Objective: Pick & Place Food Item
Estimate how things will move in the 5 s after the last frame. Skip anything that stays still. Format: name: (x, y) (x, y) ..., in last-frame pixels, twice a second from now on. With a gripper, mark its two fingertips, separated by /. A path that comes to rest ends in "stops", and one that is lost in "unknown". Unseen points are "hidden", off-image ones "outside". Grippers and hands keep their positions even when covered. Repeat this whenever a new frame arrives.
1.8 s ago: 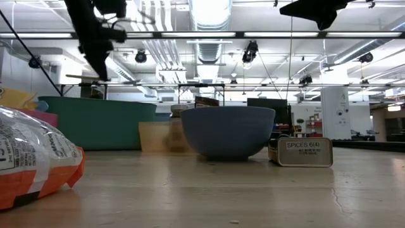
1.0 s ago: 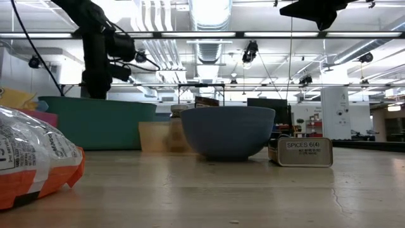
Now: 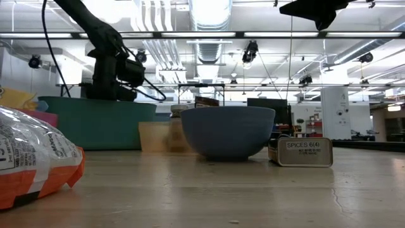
orange and white ramen packet: (33, 158) (33, 158) (33, 158) (33, 158) (33, 158) (33, 158) (33, 158) (33, 158) (33, 158) (39, 159) (47, 159)
robot's left gripper: (98, 133)/(98, 133) (99, 133)/(98, 133) (99, 124)/(101, 124) (103, 96)/(103, 94) (80, 60)/(78, 52) outside outside outside outside outside outside
robot's right gripper: outside/(279, 10) outside/(279, 10) outside/(279, 10) outside/(279, 10) outside/(279, 11) outside/(273, 13) outside/(270, 2) outside stops

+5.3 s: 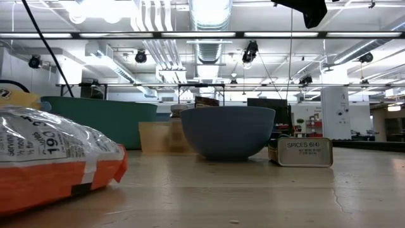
orange and white ramen packet: (52, 160) (43, 150) (33, 106) (32, 18) hidden hidden hidden hidden hidden hidden hidden

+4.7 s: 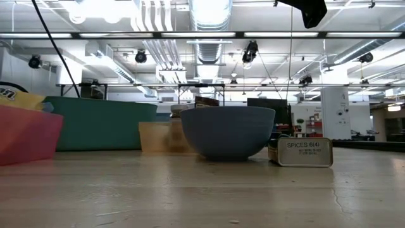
robot's left gripper: outside outside outside outside outside (83, 62)/(81, 59) (94, 58)/(89, 61) (98, 47)/(93, 50) (95, 54)/(90, 58) (96, 52)/(91, 56) (97, 52)/(92, 55)
robot's right gripper: outside outside outside outside outside (273, 31)/(280, 52) (276, 51)/(293, 64) (284, 74)/(307, 78) (286, 76)/(312, 84) (288, 90)/(313, 97) (272, 97)/(318, 111)

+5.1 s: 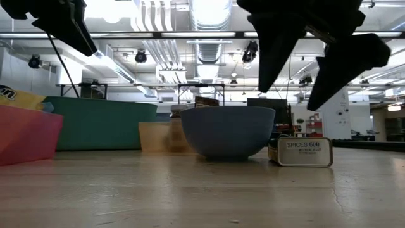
rectangular spice tin: (300, 152) (300, 152) (296, 152) (292, 151) (295, 151) (308, 150) (308, 150) (309, 148) (311, 104) (286, 66) (253, 29)
robot's left gripper: (97, 51)/(92, 55) (98, 51)/(93, 54) (99, 50)/(95, 53) (99, 50)/(95, 52) (100, 50)/(96, 52) (100, 50)/(96, 52) (99, 51)/(95, 52) (100, 50)/(97, 51) (138, 29)/(142, 16) (184, 7)/outside (208, 15)/outside
robot's right gripper: (266, 93)/(312, 110) (260, 93)/(309, 113) (271, 138)/(323, 146) (263, 150)/(314, 153) (272, 148)/(323, 148) (292, 153)/(339, 145) (295, 153)/(333, 147) (303, 155)/(332, 149) (333, 124)/(354, 115) (297, 73)/(305, 65) (257, 29)/(266, 22)

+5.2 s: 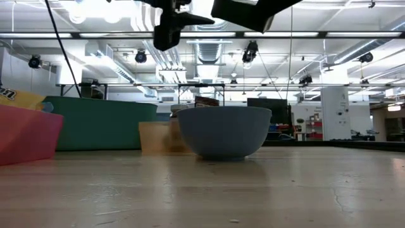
rectangular spice tin: (242, 14) (233, 10) (229, 8) (222, 13) (207, 32) (210, 71) (222, 89) (221, 103) (218, 108) (214, 113) (211, 115)
robot's left gripper: (213, 21)/outside (222, 16)/outside (225, 10)/outside (220, 7)/outside (201, 38)/(205, 32) (210, 71)/(213, 68) (220, 86)/(222, 85) (219, 102)/(220, 101) (221, 103)/(221, 101) (213, 116)/(213, 114) (205, 118)/(205, 118)
robot's right gripper: (251, 22)/(260, 15) (241, 18)/(249, 11) (236, 14)/(246, 5) (234, 12)/(249, 1) (266, 10)/(283, 7) (274, 13)/(288, 7) (282, 28)/(298, 21) (285, 45)/(303, 38) (286, 50)/(303, 41) stops

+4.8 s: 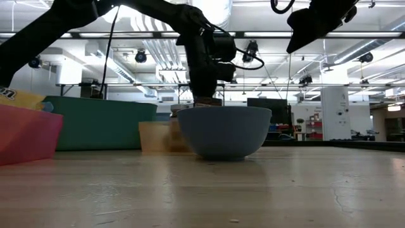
jar with white lid: (180, 128) (180, 128) (180, 128) (180, 128) (180, 128) (180, 128) (181, 128) (183, 129) (183, 137) (182, 141) (182, 141)
brown printed packet: (205, 120) (205, 120) (205, 120) (205, 120) (205, 120) (205, 120) (205, 120) (207, 120) (215, 119) stops
robot's left gripper: (209, 117)/(210, 116) (206, 118)/(205, 118) (205, 121)/(206, 120) (198, 96)/(204, 95) (166, 92)/(177, 91) (160, 95)/(174, 92) (162, 107)/(176, 104) (167, 115)/(181, 112) (160, 115)/(172, 113) (164, 115)/(171, 111) (174, 115)/(166, 114)
robot's right gripper: (287, 51)/(304, 42) (287, 51)/(304, 42) (287, 51)/(303, 42) (286, 51)/(303, 42) (281, 48)/(301, 43) (276, 46)/(295, 44) (266, 22)/(286, 25) stops

